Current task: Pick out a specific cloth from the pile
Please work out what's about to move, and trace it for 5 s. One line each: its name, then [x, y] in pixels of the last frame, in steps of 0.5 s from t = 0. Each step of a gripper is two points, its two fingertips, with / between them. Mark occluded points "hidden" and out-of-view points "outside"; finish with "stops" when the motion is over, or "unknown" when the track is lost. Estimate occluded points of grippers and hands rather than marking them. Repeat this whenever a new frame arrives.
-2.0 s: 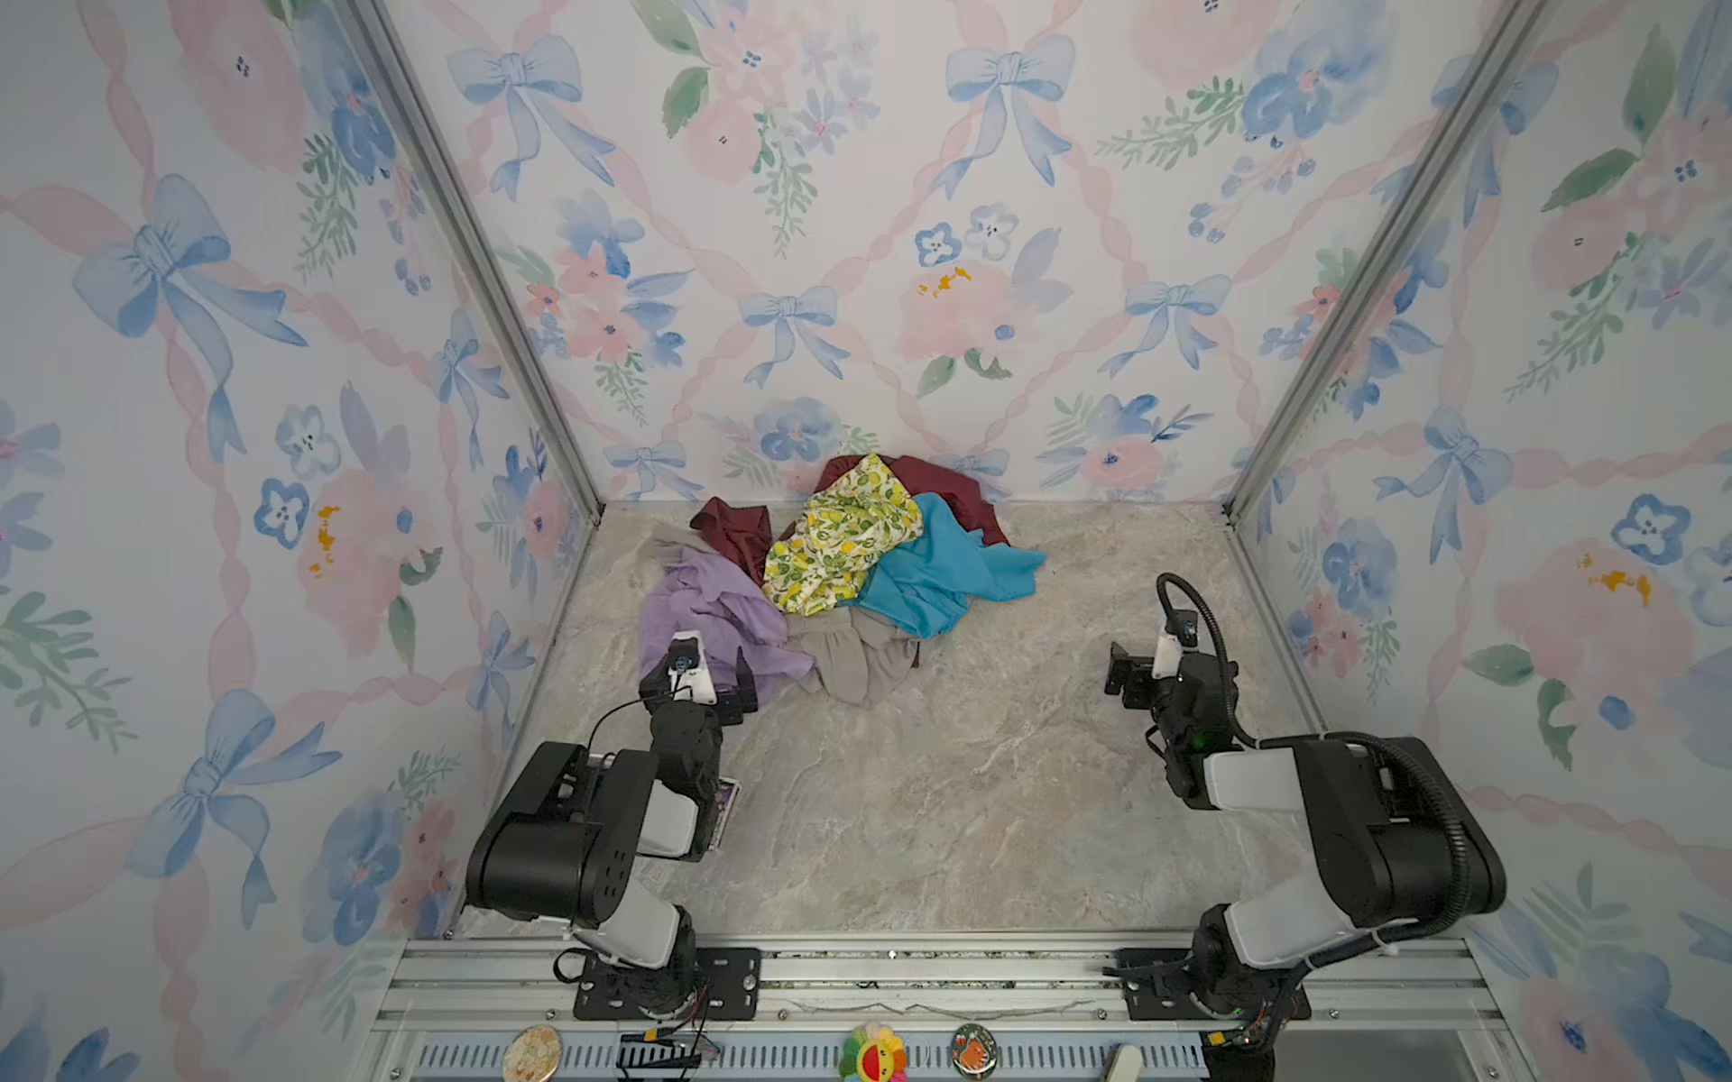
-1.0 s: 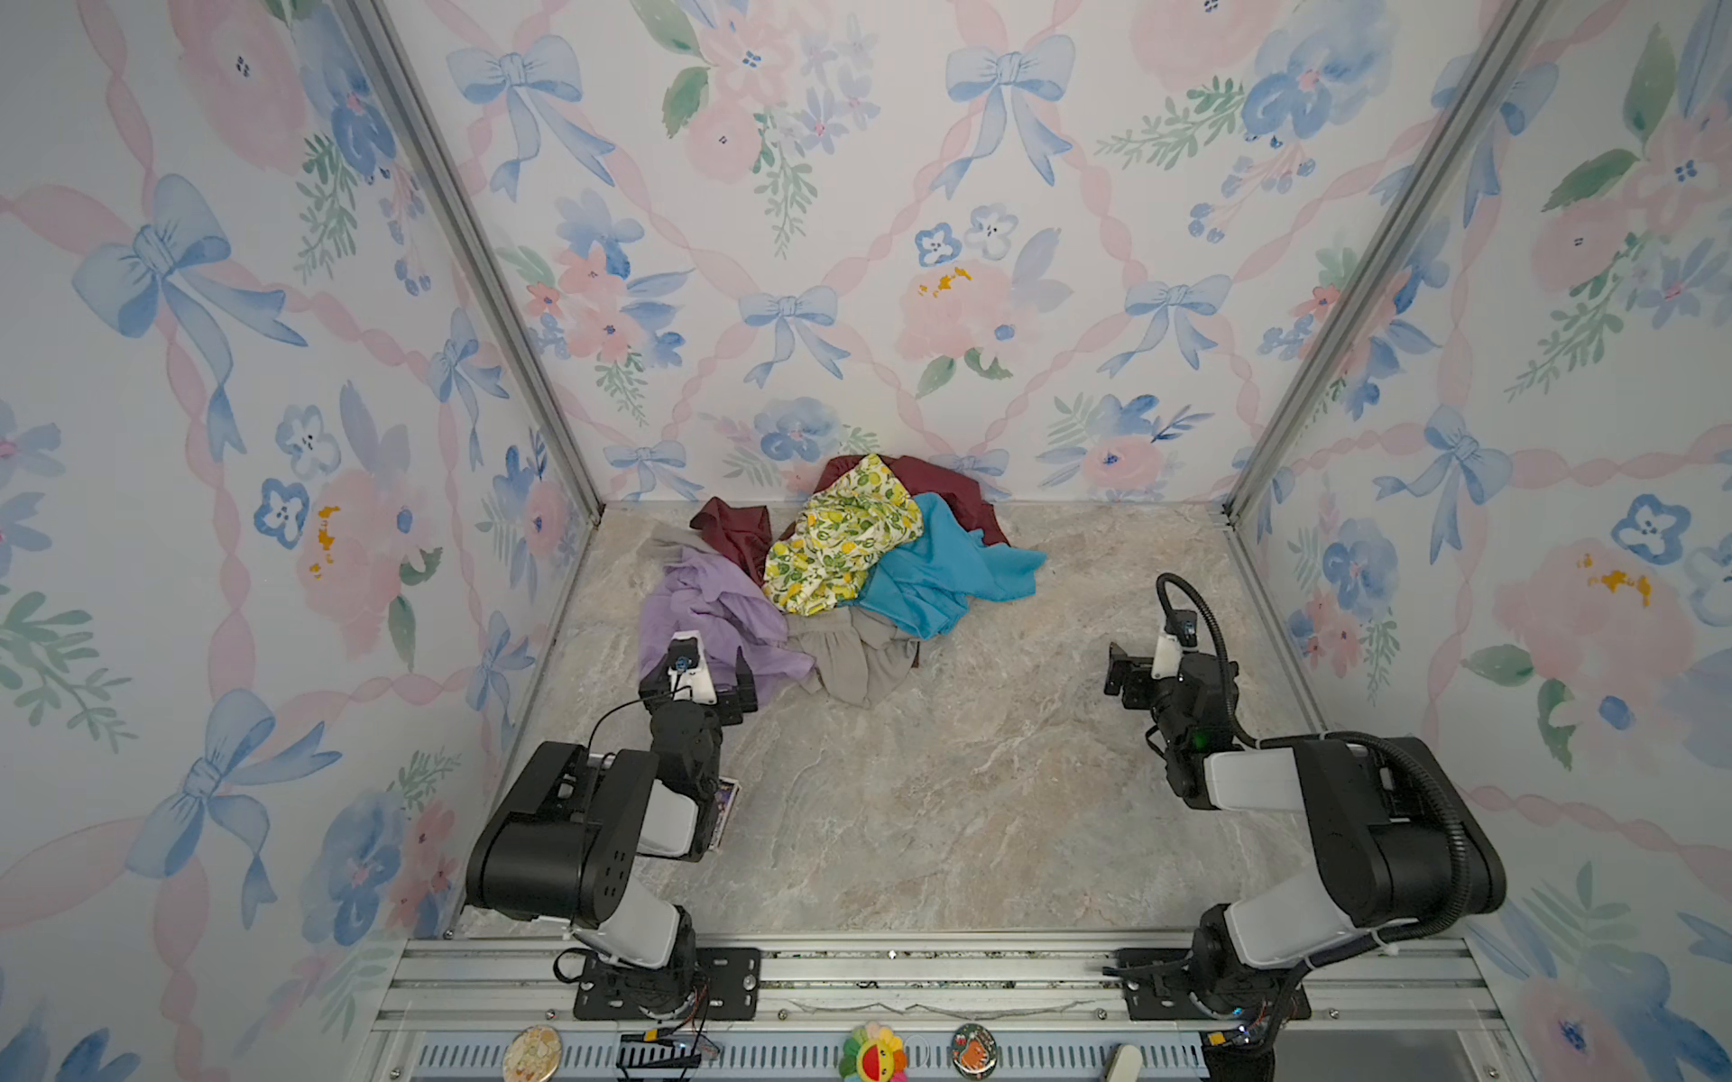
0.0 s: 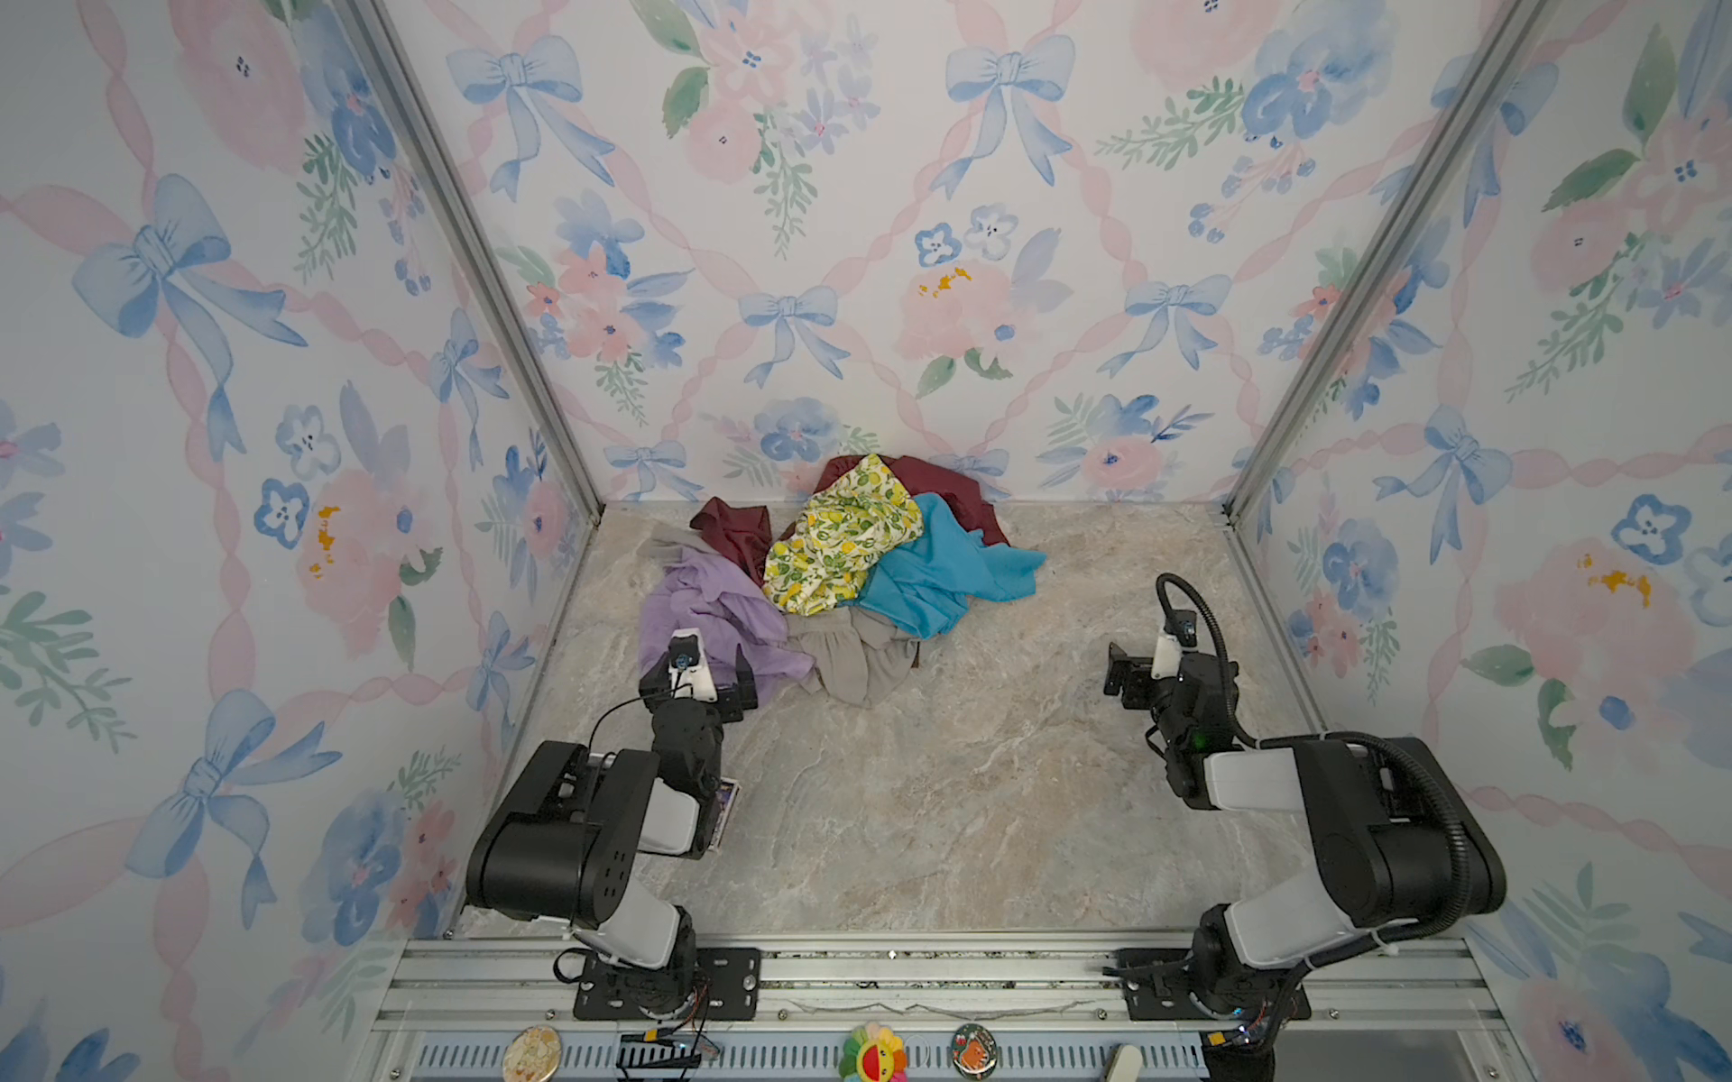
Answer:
maroon shirt: [861, 506] [861, 506] [861, 506] [861, 506] [861, 506] [861, 506] [861, 506] [861, 506] [853, 493] [789, 457] [776, 434]
lemon print cloth: [842, 536] [842, 536] [842, 536] [842, 536] [842, 536] [842, 536] [842, 536] [842, 536] [842, 528] [854, 543] [863, 593]
turquoise cloth: [939, 571] [939, 571] [939, 571] [939, 571] [939, 571] [939, 571] [939, 571] [939, 571] [929, 571] [868, 556] [854, 550]
robot's left gripper: [674, 656]/[740, 649] [678, 659]/[744, 652] [670, 639]/[741, 629] [683, 583]/[753, 567] [664, 533]/[726, 517] [701, 534]/[750, 524] [709, 536]/[746, 529] [737, 533]/[737, 533] [725, 454]/[725, 454] [664, 363]/[665, 363] [649, 302]/[649, 302]
robot's right gripper: [1115, 646]/[1177, 648] [1119, 654]/[1182, 656] [1142, 642]/[1212, 651] [1108, 601]/[1181, 607] [992, 606]/[1061, 594] [954, 589]/[1014, 575] [962, 537]/[1017, 535] [948, 524]/[1000, 521] [936, 531]/[987, 527] [908, 535]/[960, 526] [857, 472]/[915, 452]

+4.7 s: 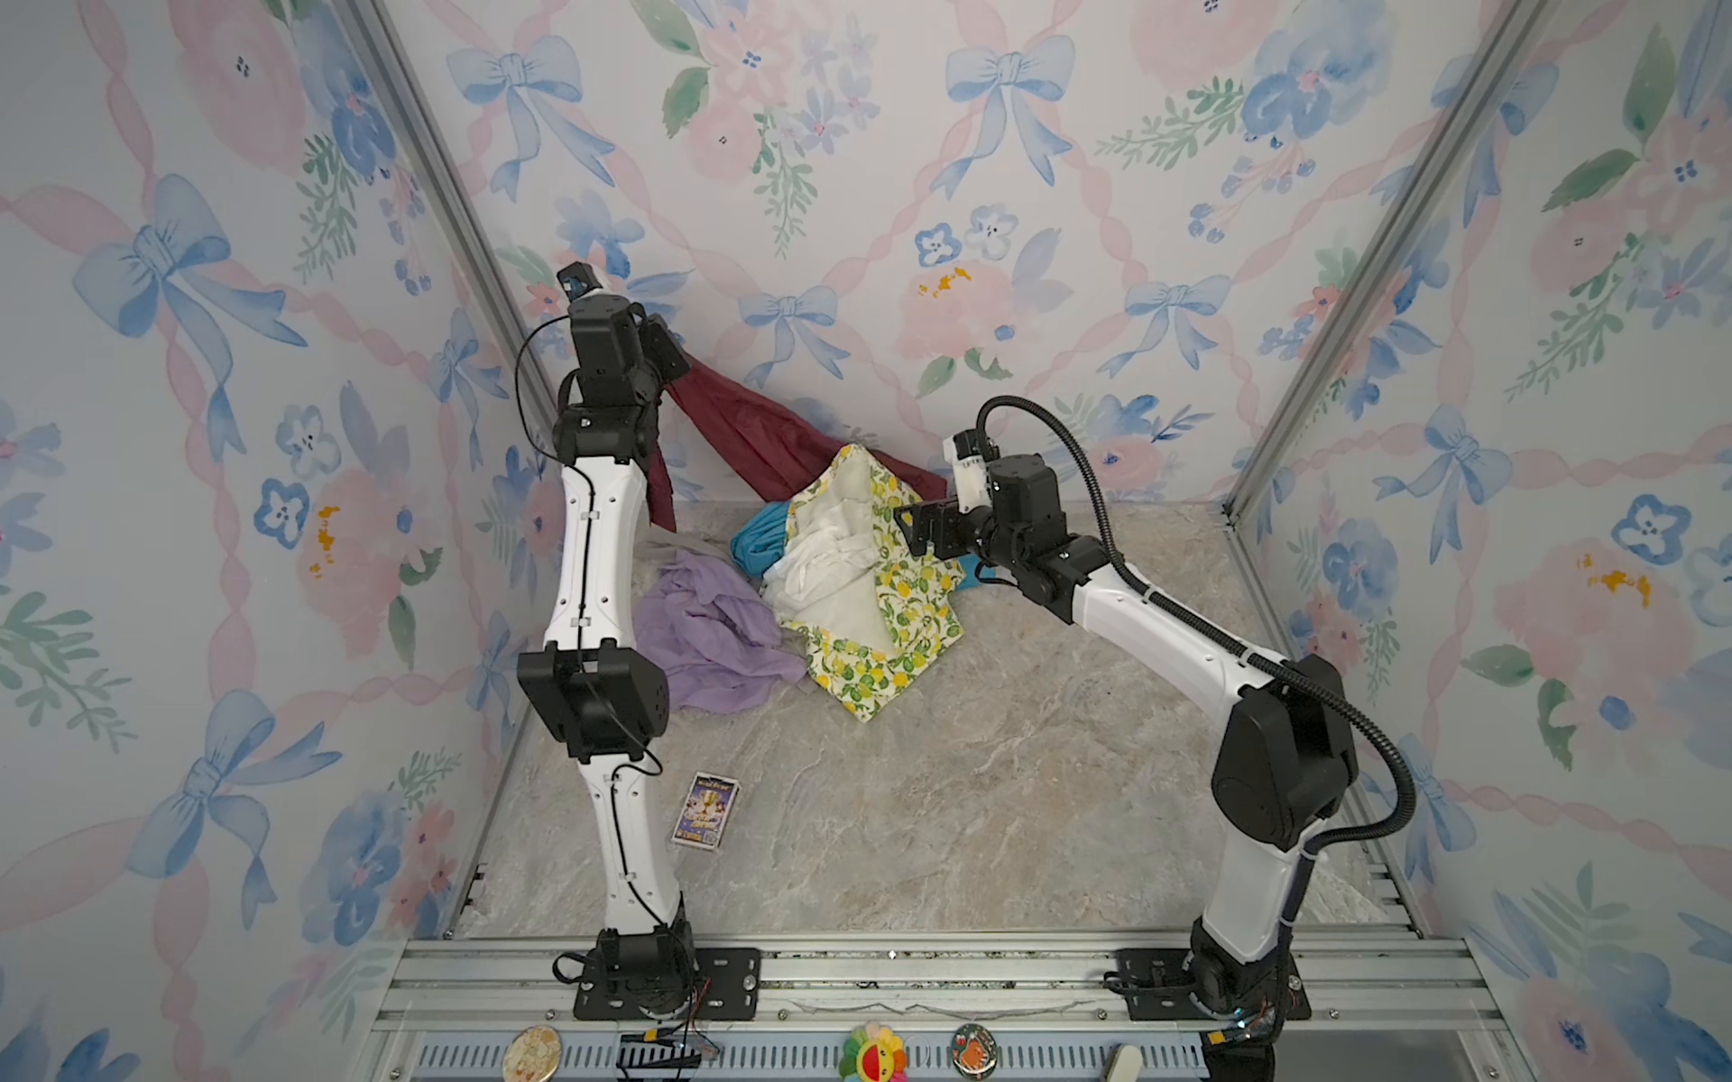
maroon shirt: [771, 441] [781, 427] [809, 431] [843, 443] [864, 444] [883, 434] [920, 426] [999, 400] [1077, 378] [1212, 408] [1252, 498]
lemon print cloth: [863, 584] [863, 600] [863, 607] [863, 609] stops
turquoise cloth: [855, 552] [853, 548] [857, 546] [861, 546] [864, 545] [868, 541] [878, 541] [890, 547] stops
robot's left gripper: [650, 329]/[650, 329] [665, 291]/[665, 291] [799, 314]/[799, 314] [844, 322]/[845, 322] [894, 349]/[894, 349] [852, 368]/[852, 368] [857, 384]/[889, 381] [883, 449]/[929, 459] [886, 451]/[932, 466] [911, 487]/[955, 507] [925, 506]/[969, 530]
robot's right gripper: [894, 513]/[948, 500] [835, 456]/[893, 432] [806, 466]/[858, 443] [799, 420]/[853, 402] [849, 427]/[849, 427] [908, 335]/[908, 335] [948, 290]/[948, 290] [1049, 223]/[1049, 223] [1160, 168]/[1160, 168] [1378, 152]/[1378, 152] [1453, 276]/[1453, 276]

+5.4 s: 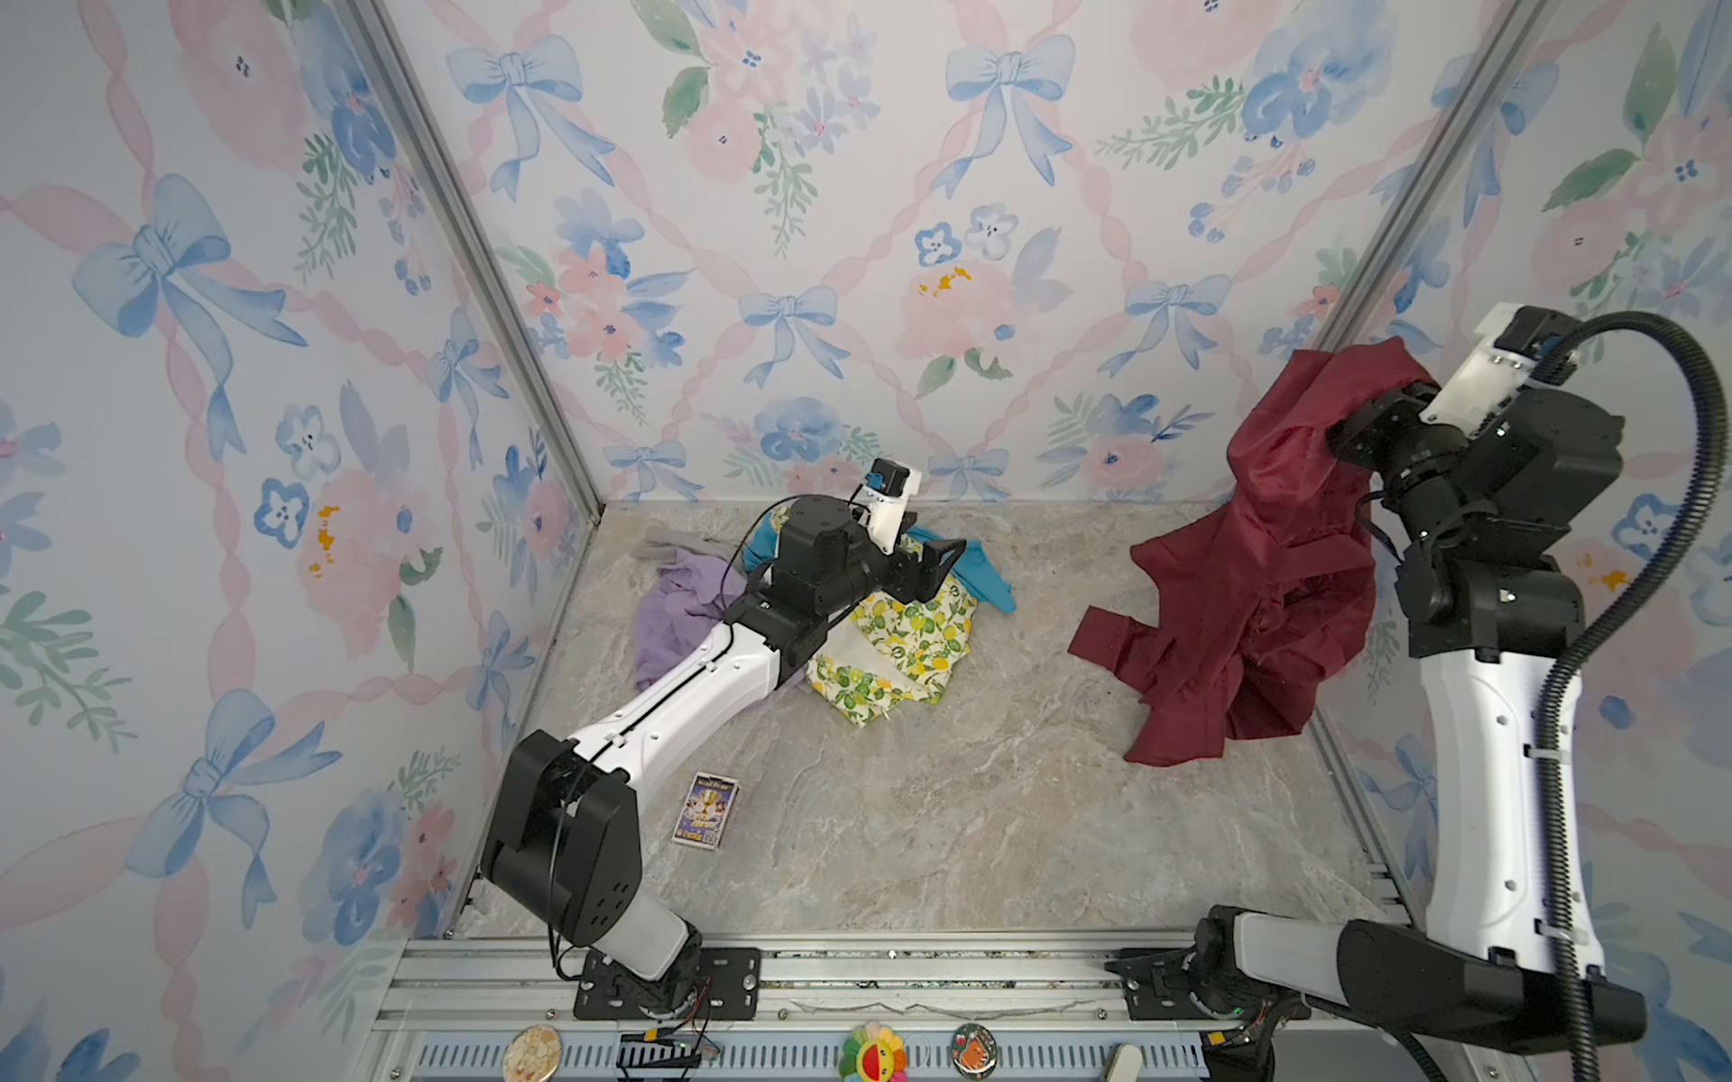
maroon shirt: [1261, 579] [1197, 640] [1172, 674] [1155, 676] [1142, 655] [1140, 632] stops
robot's left gripper: [917, 522]/[962, 545] [891, 546]/[939, 561] [865, 551]/[918, 562] [829, 551]/[882, 558] [779, 545]/[832, 546] [766, 548]/[822, 546] [781, 555]/[837, 555] [762, 569]/[831, 569] [643, 628]/[709, 598] [634, 650]/[699, 624] [661, 657]/[724, 645]
robot's right gripper: [1378, 367]/[1378, 367] [1302, 540]/[1302, 540] [1218, 636]/[1218, 636] [1161, 674]/[1161, 674] [1136, 642]/[1136, 642] [1132, 616]/[1156, 622] [1146, 559]/[1192, 570] [1134, 535]/[1209, 544] [1139, 604]/[1218, 606] [1134, 627]/[1212, 628] [1159, 641]/[1234, 648]

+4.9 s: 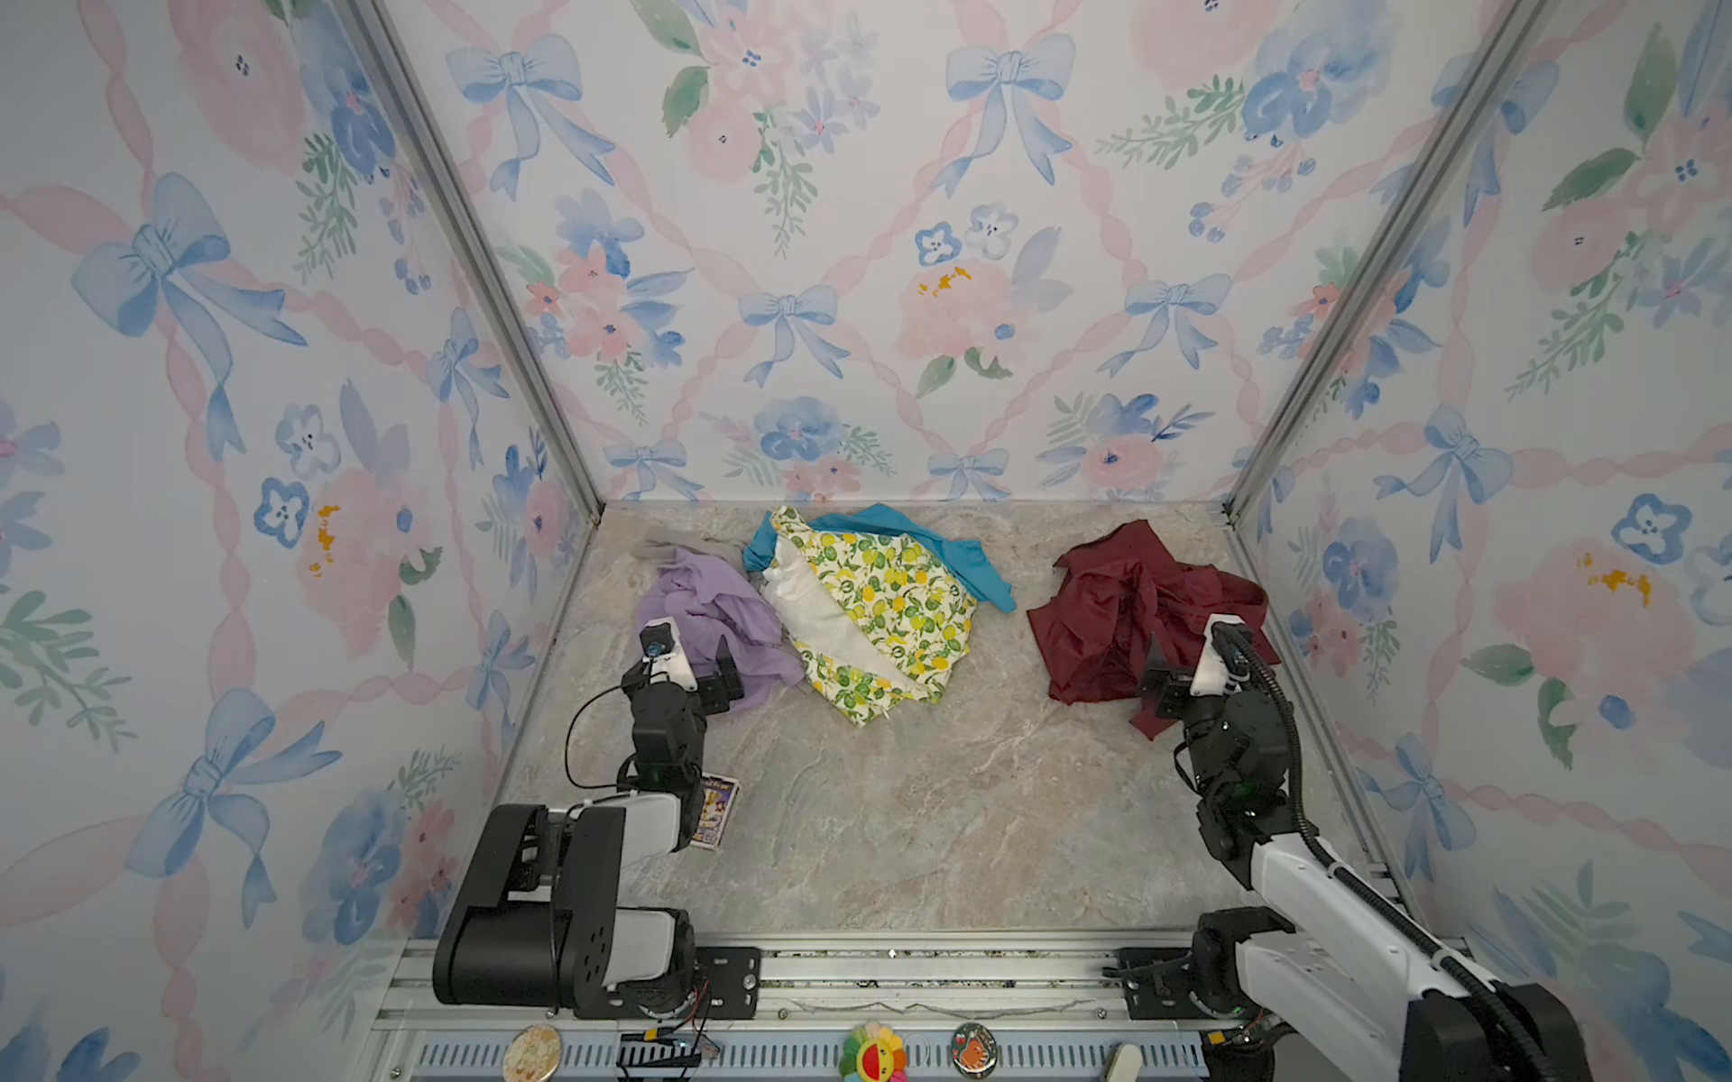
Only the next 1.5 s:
robot's right gripper: [1155, 637]/[1230, 643] [1135, 665]/[1202, 671] [1122, 645]/[1187, 649] [1118, 642]/[1182, 645]

